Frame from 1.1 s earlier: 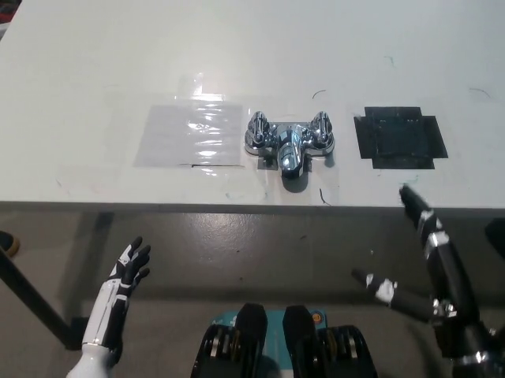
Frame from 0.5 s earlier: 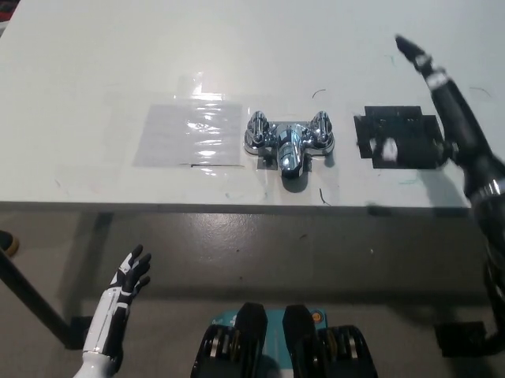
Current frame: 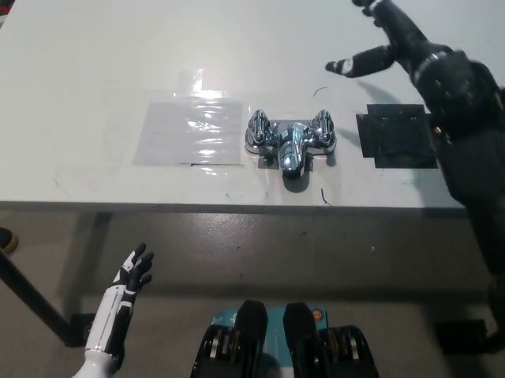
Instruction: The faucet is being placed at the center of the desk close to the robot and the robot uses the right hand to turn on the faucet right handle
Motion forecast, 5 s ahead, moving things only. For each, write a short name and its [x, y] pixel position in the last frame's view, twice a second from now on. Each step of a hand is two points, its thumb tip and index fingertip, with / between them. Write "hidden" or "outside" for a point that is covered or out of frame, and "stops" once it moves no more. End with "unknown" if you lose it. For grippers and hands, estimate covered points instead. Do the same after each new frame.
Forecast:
chrome faucet lever handle: [324, 124] [324, 124] [324, 124] [324, 124] [324, 124] [324, 124] [324, 124] [324, 124] [328, 123] [332, 122] [332, 120]
right hand: [327, 67]/[355, 0] [312, 91]/[321, 22] [304, 104]/[304, 43] [307, 114]/[303, 57] [316, 124]/[307, 68] [315, 132]/[306, 76] [315, 138]/[310, 81] [314, 140]/[318, 86] [315, 140]/[334, 98] [327, 140]/[339, 107] [328, 135]/[337, 100]

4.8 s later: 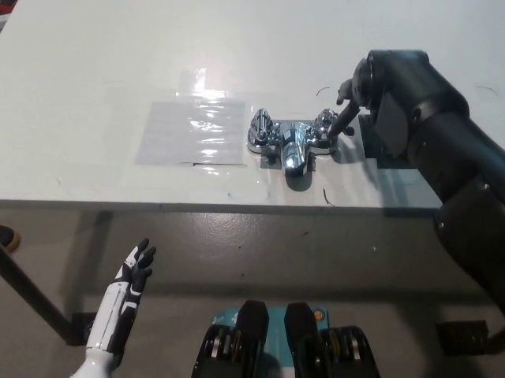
chrome faucet lever handle: [333, 120] [331, 118] [338, 114] [345, 109] [338, 109] [342, 111] stops
left hand: [151, 271]/[147, 239] [151, 271]/[147, 239] [151, 269]/[146, 237] [151, 265]/[147, 234] [151, 265]/[147, 234] [151, 270]/[147, 239] [151, 273]/[146, 242] [153, 241]/[149, 209] [151, 226]/[147, 194] [148, 245]/[143, 213] [147, 262]/[142, 230]
right hand: [329, 135]/[339, 103] [327, 135]/[335, 94] [339, 128]/[348, 82] [371, 111]/[383, 76] [371, 93]/[376, 57] [376, 98]/[368, 32] [388, 179]/[389, 101] [421, 173]/[459, 68] [408, 246]/[445, 147] [379, 315]/[414, 237] [367, 331]/[406, 258]

